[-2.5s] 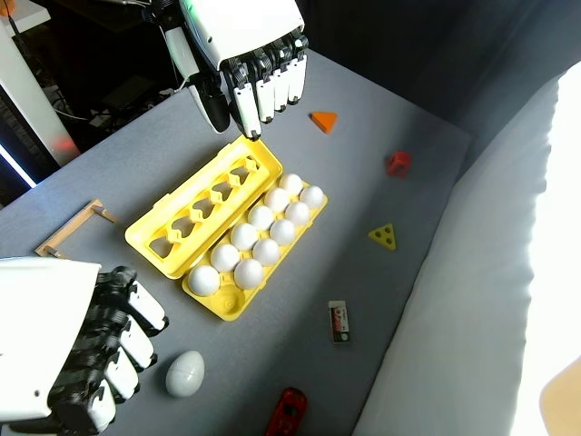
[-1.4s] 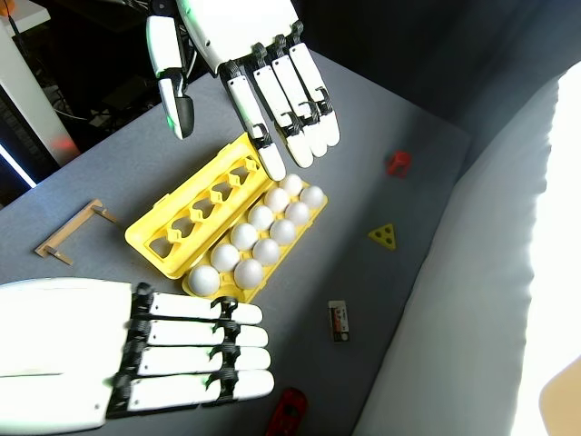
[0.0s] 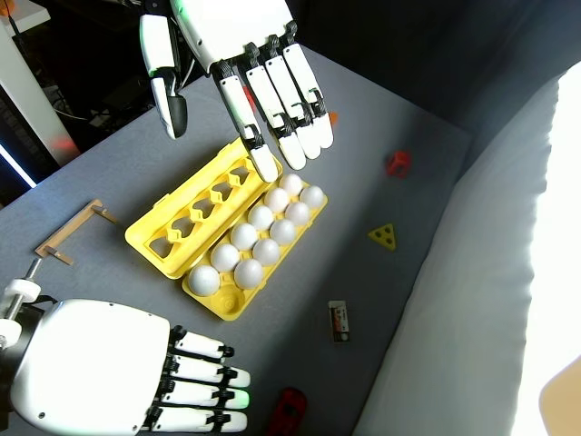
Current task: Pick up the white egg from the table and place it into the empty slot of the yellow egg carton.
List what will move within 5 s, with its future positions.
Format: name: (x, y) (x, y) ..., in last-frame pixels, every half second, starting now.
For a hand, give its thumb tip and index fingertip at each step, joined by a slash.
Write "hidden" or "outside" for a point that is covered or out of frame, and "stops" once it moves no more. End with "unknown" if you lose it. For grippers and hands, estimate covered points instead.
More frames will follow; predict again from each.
left robot hand: (168, 350)/(231, 353) (177, 350)/(241, 352) (183, 352)/(245, 359) (189, 354)/(251, 358) (189, 358)/(249, 364) (189, 361)/(233, 368) (194, 355)/(231, 362) (203, 323)/(241, 329) (208, 276)/(247, 282) (206, 260)/(245, 267) (211, 258)/(248, 265)
right robot hand: (175, 138)/(271, 181) (172, 139)/(267, 183) (177, 140)/(271, 182) (175, 139)/(270, 181) (159, 140)/(247, 188) (147, 141)/(232, 191) (143, 140)/(229, 192) (142, 140)/(228, 191) (140, 139)/(227, 191) (131, 138)/(219, 192) (125, 139)/(213, 194)

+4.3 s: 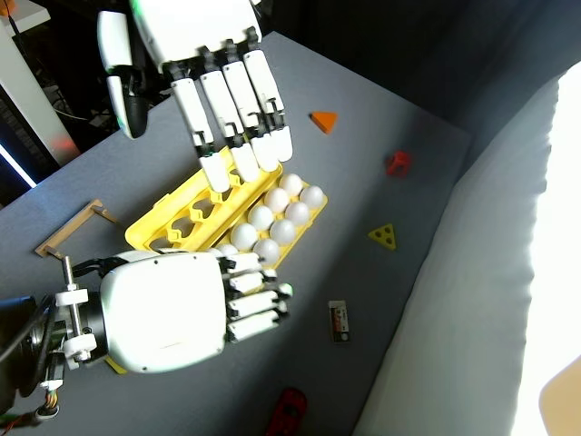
white egg: hidden (223, 268) (235, 267) (233, 276) (236, 272) (233, 275) (233, 276) (232, 277) (230, 290) (229, 298) (229, 299)
left robot hand: (207, 261)/(247, 268) (205, 260)/(243, 266) (219, 255)/(255, 263) (219, 262)/(253, 271) (221, 257)/(256, 266) (220, 261)/(253, 269) (219, 261)/(252, 270) (218, 262)/(251, 270) (217, 259)/(257, 268) (220, 266)/(276, 275) (193, 280)/(253, 306)
right robot hand: (133, 138)/(221, 191) (126, 139)/(215, 193) (124, 138)/(210, 194) (124, 138)/(212, 194) (127, 138)/(216, 193) (127, 138)/(216, 193) (128, 138)/(217, 193) (126, 138)/(216, 193) (125, 137)/(215, 193) (124, 137)/(214, 193) (119, 138)/(205, 193)

